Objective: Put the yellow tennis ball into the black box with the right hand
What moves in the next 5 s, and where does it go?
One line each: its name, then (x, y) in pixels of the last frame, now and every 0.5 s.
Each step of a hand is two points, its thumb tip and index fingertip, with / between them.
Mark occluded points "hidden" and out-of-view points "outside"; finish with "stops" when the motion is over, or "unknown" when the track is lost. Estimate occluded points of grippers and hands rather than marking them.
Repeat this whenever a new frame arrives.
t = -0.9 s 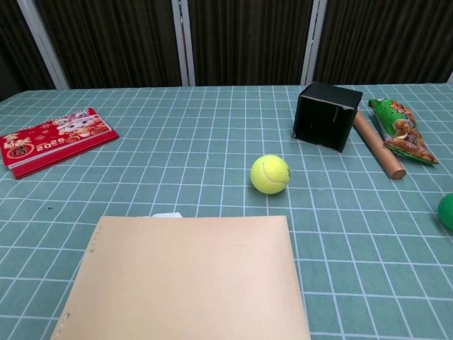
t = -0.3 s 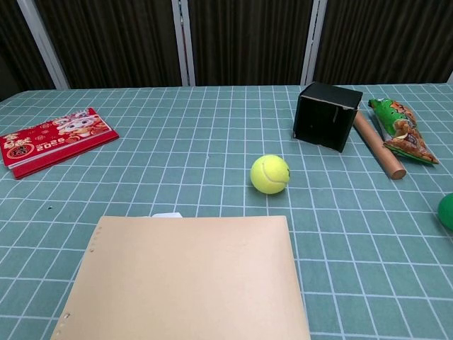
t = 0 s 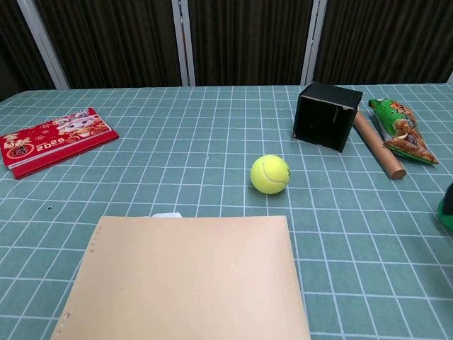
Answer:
yellow tennis ball: (270, 174) (270, 174) (270, 174) (270, 174) (270, 174) (270, 174) (274, 169) (286, 162) (301, 153) (319, 148) (326, 140)
right robot hand: outside (371, 249)/(364, 245) (295, 237)/(292, 237) (270, 215)/(265, 213) (246, 215)/(241, 215) (234, 212)/(226, 205) (237, 199)/(227, 181) (250, 188)/(241, 164) (270, 182)/(260, 157) (290, 174)/(279, 151) (312, 172)/(298, 151)

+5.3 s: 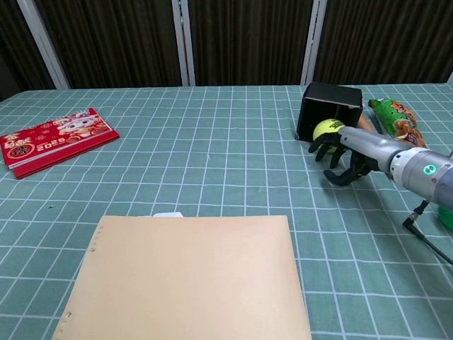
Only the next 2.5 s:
yellow tennis ball: (330, 135) (329, 128) (324, 121) (321, 118) stops
right robot hand: (325, 171)/(310, 151) (328, 157)/(313, 132) (329, 157)/(312, 125) (334, 161)/(314, 122) (340, 165)/(317, 122) outside

